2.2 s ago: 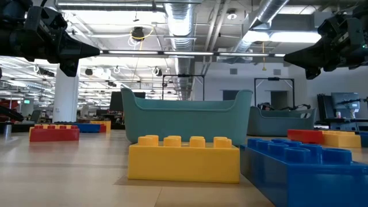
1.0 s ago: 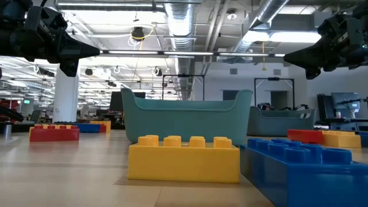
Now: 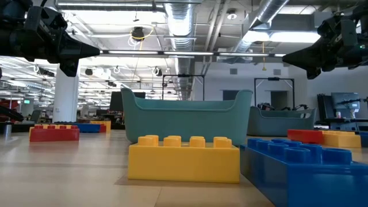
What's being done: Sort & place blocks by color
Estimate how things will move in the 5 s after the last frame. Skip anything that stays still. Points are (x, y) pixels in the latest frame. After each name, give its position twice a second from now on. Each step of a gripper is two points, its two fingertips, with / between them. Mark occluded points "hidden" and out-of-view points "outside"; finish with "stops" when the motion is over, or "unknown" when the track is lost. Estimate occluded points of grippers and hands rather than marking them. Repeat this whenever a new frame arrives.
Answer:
robot's right gripper: (283, 61)/(282, 62) (283, 55)/(282, 56) (283, 54)/(282, 56) (283, 56)/(282, 57) (282, 59)/(282, 60) (283, 45)/(283, 46) (271, 43)/(272, 44) (304, 73)/(309, 76) (322, 80)/(344, 87) (361, 113)/outside outside

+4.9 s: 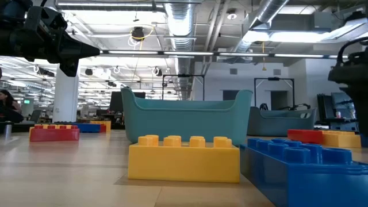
blue toy block: (365, 139) (365, 139) (318, 94) (269, 75) (272, 99) hidden hidden hidden hidden hidden hidden
robot's right gripper: (364, 136)/outside outside (306, 87)/(315, 90) (264, 77)/(269, 79) (266, 100)/(274, 103) (259, 94)/(272, 100) (237, 44)/(242, 57) (226, 33)/(232, 47) (220, 35)/(226, 49) stops

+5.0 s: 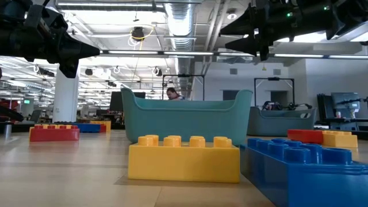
yellow toy block: (101, 126) (101, 126) (101, 126) (101, 126) (101, 126) (101, 126) (101, 126) (103, 126) (106, 126) (115, 109) (161, 55)
robot's left gripper: (98, 53)/(98, 53) (99, 53)/(99, 53) (99, 57)/(98, 48) (99, 77)/(105, 76) (107, 99)/(114, 99) (101, 117)/(106, 120) (99, 119)/(102, 122) (100, 118)/(104, 121) (102, 125)/(105, 128) (121, 102)/(122, 102) (163, 53)/(164, 52)
robot's right gripper: (220, 32)/(225, 46) (220, 31)/(225, 46) (220, 31)/(225, 46) (220, 29)/(225, 44) (223, 20)/(227, 36) stops

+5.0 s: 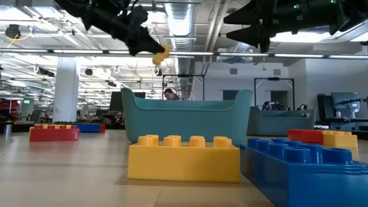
yellow toy block: (161, 55) (183, 81) (184, 91) hidden hidden hidden hidden hidden hidden hidden hidden
robot's left gripper: (163, 53)/(164, 52) (184, 79)/(185, 78) (184, 87)/(187, 85) (171, 55)/(174, 50) (145, 29)/(145, 23) (136, 31)/(134, 26) (135, 25)/(133, 19) (135, 25)/(133, 19) (135, 24)/(133, 18) (135, 21)/(133, 15) (131, 11)/(128, 4)
robot's right gripper: (223, 20)/(227, 36) (224, 20)/(227, 35) (224, 20)/(227, 35) (224, 20)/(227, 36) (224, 21)/(227, 36) (223, 32)/(229, 47) (224, 31)/(229, 46) (224, 31)/(229, 47) (224, 31)/(229, 47) (227, 53)/(235, 66) (270, 80)/(283, 88)

